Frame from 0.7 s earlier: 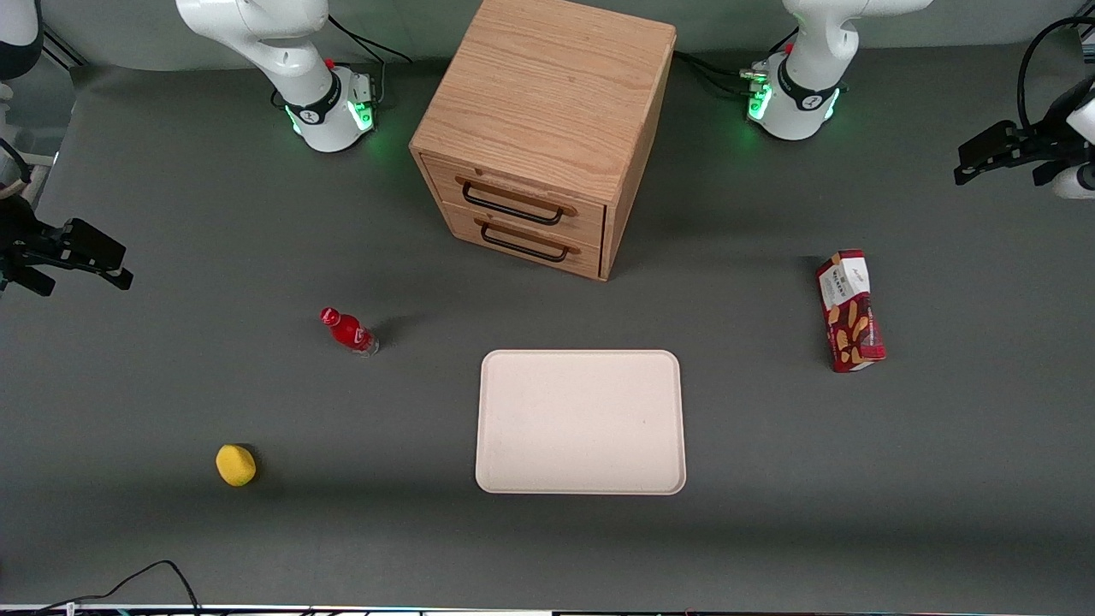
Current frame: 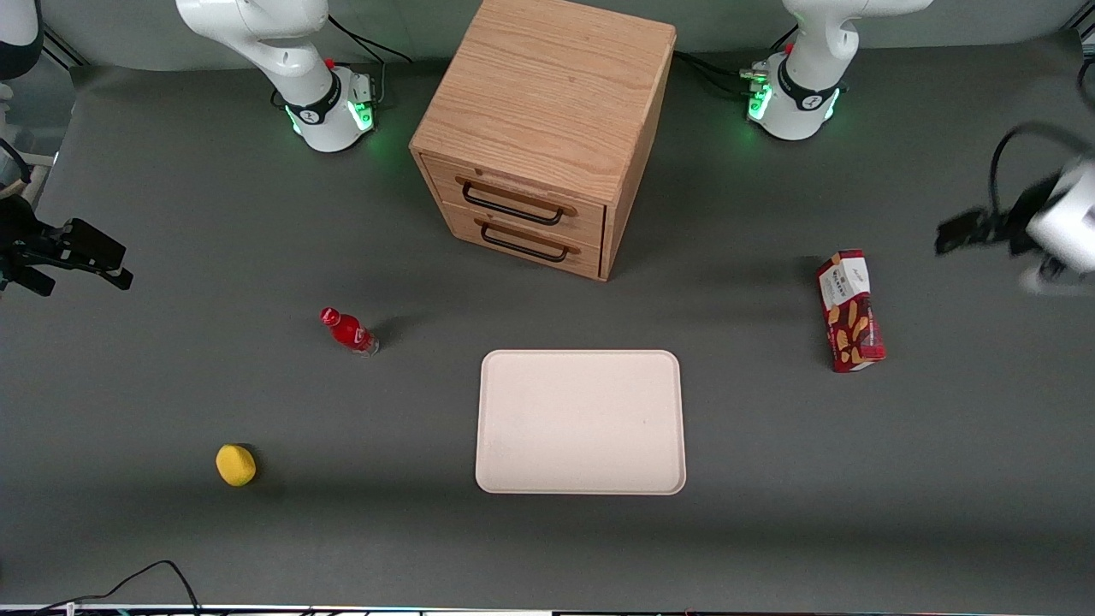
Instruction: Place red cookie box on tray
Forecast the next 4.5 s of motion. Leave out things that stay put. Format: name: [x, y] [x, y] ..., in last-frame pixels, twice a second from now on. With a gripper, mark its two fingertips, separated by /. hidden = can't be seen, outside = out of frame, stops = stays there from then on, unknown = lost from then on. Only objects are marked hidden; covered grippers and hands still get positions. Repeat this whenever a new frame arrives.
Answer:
red cookie box: [850, 311] [850, 311] [851, 312] [855, 316] [859, 319] [814, 345] [689, 407] [675, 417] stops
right gripper: [939, 228]/[938, 252] [884, 277]/[883, 293] [843, 313]/[843, 324] [849, 308]/[849, 321] [855, 302]/[855, 317] [807, 323]/[808, 339] [674, 390]/[676, 403] [659, 401]/[663, 412] [669, 400]/[669, 411] [792, 335]/[791, 350]

